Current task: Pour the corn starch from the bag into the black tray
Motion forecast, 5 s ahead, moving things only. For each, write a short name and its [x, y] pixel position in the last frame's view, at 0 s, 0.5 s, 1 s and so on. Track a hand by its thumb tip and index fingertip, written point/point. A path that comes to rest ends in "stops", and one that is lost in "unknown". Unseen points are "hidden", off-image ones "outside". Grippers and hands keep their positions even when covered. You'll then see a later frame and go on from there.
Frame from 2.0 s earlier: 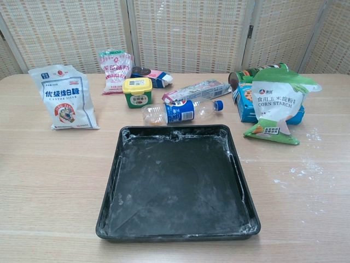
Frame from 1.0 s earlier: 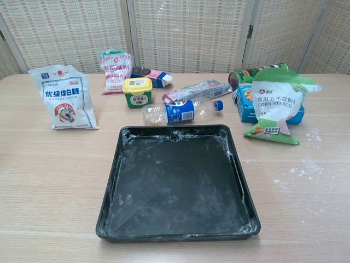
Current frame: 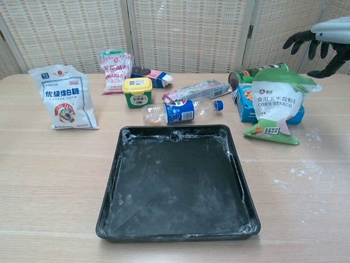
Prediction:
green and white corn starch bag: [278, 106] [278, 106] [277, 106] [278, 110] [278, 113] [274, 122] [261, 133] [250, 138] stops
right robot hand: [308, 73]/[284, 48] [295, 87]/[278, 68] [291, 93]/[278, 72] [293, 96]/[283, 79] [293, 98]/[287, 84] [288, 106]/[285, 92] [278, 113]/[271, 103] [281, 126]/[256, 104] [323, 105]/[289, 74] [313, 136]/[279, 91] [274, 159]/[257, 114]

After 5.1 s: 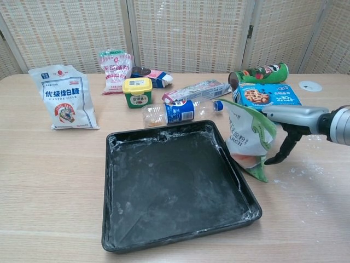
green and white corn starch bag: [250, 138] [247, 140] [247, 139] [248, 114] [231, 101] [209, 106] [200, 114] [206, 110] [228, 109] [257, 115] [254, 135]
right robot hand: [265, 163]/[252, 119] [251, 162]/[241, 124] [258, 153]/[242, 119] [265, 125]/[243, 92] [254, 101]/[228, 71] [234, 97]/[209, 73] [225, 105]/[202, 82] [226, 112]/[208, 84] [244, 118]/[229, 89] [271, 125]/[256, 98] [267, 145]/[256, 116]

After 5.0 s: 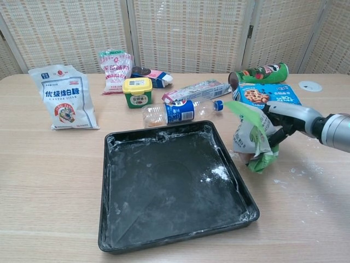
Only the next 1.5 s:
green and white corn starch bag: [254, 135] [246, 145] [242, 142] [244, 144]
right robot hand: [267, 145]/[256, 116] [261, 157]/[247, 123] [272, 144]/[249, 106] [328, 124]/[303, 86]

